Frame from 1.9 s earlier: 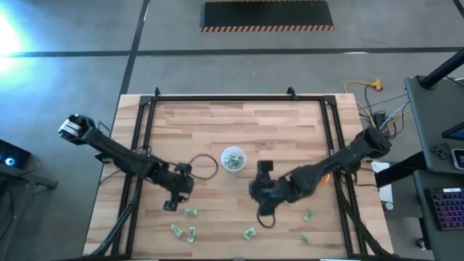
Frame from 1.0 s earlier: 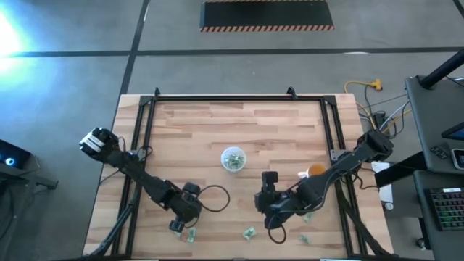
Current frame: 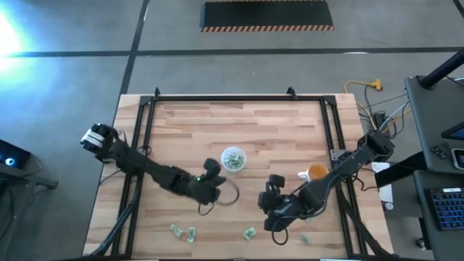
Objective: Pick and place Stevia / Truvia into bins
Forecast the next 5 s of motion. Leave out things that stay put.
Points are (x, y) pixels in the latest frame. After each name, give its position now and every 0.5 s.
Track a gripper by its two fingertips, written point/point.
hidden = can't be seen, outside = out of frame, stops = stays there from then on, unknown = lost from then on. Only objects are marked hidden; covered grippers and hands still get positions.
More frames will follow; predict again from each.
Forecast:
robot's left gripper: (225, 179)/(225, 179) (238, 159)/(238, 159) (236, 155)/(236, 155) (240, 157)/(240, 157) (239, 157)/(239, 157) (240, 152)/(238, 161) (232, 152)/(229, 161) (204, 173)/(198, 182) (194, 171)/(188, 181) (193, 171)/(187, 181) (190, 174)/(185, 183)
robot's right gripper: (259, 203)/(259, 200) (259, 206)/(260, 203) (259, 206)/(260, 203) (259, 206)/(259, 203) (259, 206)/(259, 203) (259, 206)/(260, 203) (261, 207)/(261, 203) (271, 211)/(272, 207) (279, 205)/(280, 202) (283, 201)/(283, 201) (267, 192)/(267, 192)

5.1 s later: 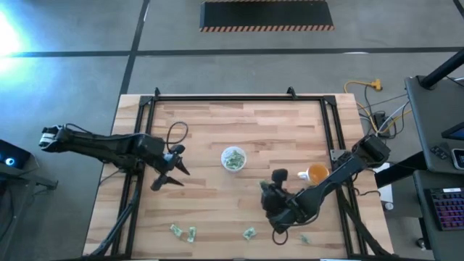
green sweetener packet: (263, 186) (239, 162) (233, 158) stops
green sweetener packet: (191, 234) (191, 234) (191, 234) (191, 234) hidden hidden hidden hidden hidden (232, 155) (233, 157)
robot's left gripper: (189, 175)/(184, 185) (189, 185)/(186, 194) (194, 202)/(191, 212) (196, 221)/(192, 232) (191, 225)/(189, 233) (193, 226)/(190, 233) (192, 227)/(192, 227) (204, 197)/(204, 197) (226, 167)/(226, 167) (230, 148)/(230, 148) (231, 145)/(230, 149)
robot's right gripper: (262, 184)/(262, 184) (241, 166)/(241, 166) (236, 159)/(236, 159) (235, 161)/(235, 156) (238, 172)/(237, 166) (241, 185)/(239, 180) (251, 190)/(251, 186) (268, 215)/(268, 211) (275, 227)/(275, 223) stops

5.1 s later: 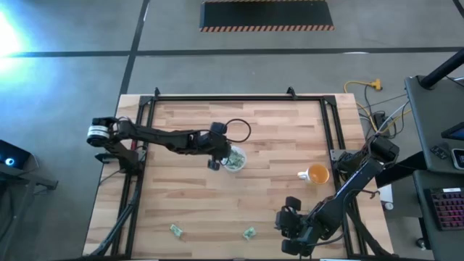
robot's left gripper: (231, 143)/(230, 149) (217, 138)/(217, 148) (208, 137)/(209, 147) stops
robot's right gripper: (275, 227)/(275, 223) (291, 232)/(292, 229) (302, 221)/(304, 218) (308, 213)/(310, 211) (308, 212)/(310, 211) (311, 215)/(312, 213) (310, 216)/(312, 215) (312, 220)/(314, 219) (312, 220)/(313, 220) (309, 217)/(309, 217) (277, 193)/(277, 193)

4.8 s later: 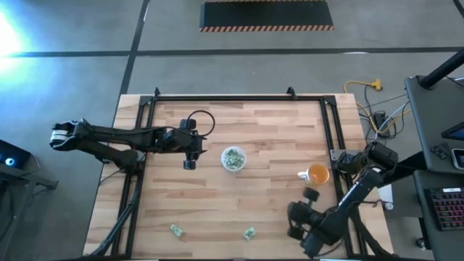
robot's left gripper: (206, 140)/(206, 149) (204, 145)/(204, 154) (203, 162)/(203, 172) (202, 165)/(202, 175) (203, 165)/(203, 175) (203, 165)/(202, 175) (199, 178)/(197, 188) (181, 218)/(177, 228) (180, 229)/(177, 239) (177, 229)/(176, 230) (189, 215)/(189, 215)
robot's right gripper: (290, 206)/(290, 206) (260, 172)/(260, 172) (237, 156)/(237, 156) (233, 162)/(233, 162) (234, 163)/(234, 163) (233, 164)/(233, 159) (237, 171)/(237, 166) (245, 193)/(244, 190) (253, 212)/(252, 209) (257, 221)/(256, 218) (267, 233)/(267, 229)

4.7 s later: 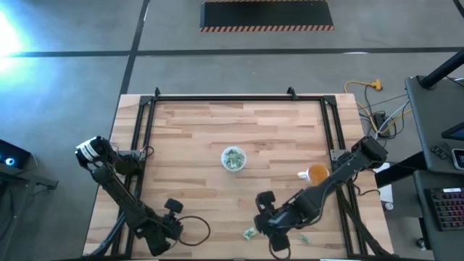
green sweetener packet: hidden hidden (227, 168) (230, 164) (234, 160) stops
robot's left gripper: (178, 228)/(178, 228) (196, 205)/(196, 205) (218, 177)/(218, 177) (233, 158)/(233, 158) (235, 154)/(235, 154) (235, 153)/(234, 156) (231, 147)/(229, 157) (222, 149)/(219, 160) (220, 150)/(217, 161) (218, 151)/(215, 161) (215, 152)/(212, 163)
robot's right gripper: (260, 226)/(259, 223) (273, 233)/(274, 230) (282, 236)/(283, 233) (281, 237)/(282, 234) (280, 237)/(281, 234) (288, 245)/(290, 242) (301, 241)/(303, 239) (303, 238)/(304, 236) (303, 236)/(304, 235) (297, 231)/(297, 231) (304, 237)/(304, 237)

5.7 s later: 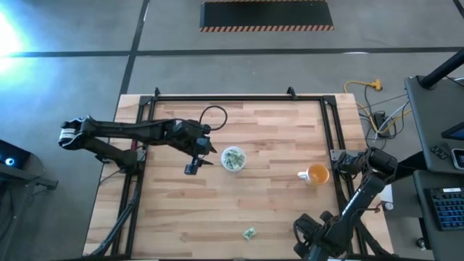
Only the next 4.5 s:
robot's left gripper: (216, 153)/(213, 163) (216, 154)/(213, 164) (216, 154)/(213, 164) (216, 154)/(213, 164) (216, 154)/(214, 164) (216, 151)/(214, 161) (210, 151)/(210, 161) (204, 167)/(203, 176) (206, 176)/(204, 186) (205, 175)/(203, 185)
robot's right gripper: (310, 236)/(310, 236) (308, 238)/(311, 234) (308, 241)/(313, 238) (308, 242)/(312, 238) (310, 242)/(310, 242) (290, 224)/(290, 224) (261, 185)/(261, 184) (247, 162)/(247, 162) (237, 157)/(237, 156) (234, 158)/(234, 155)

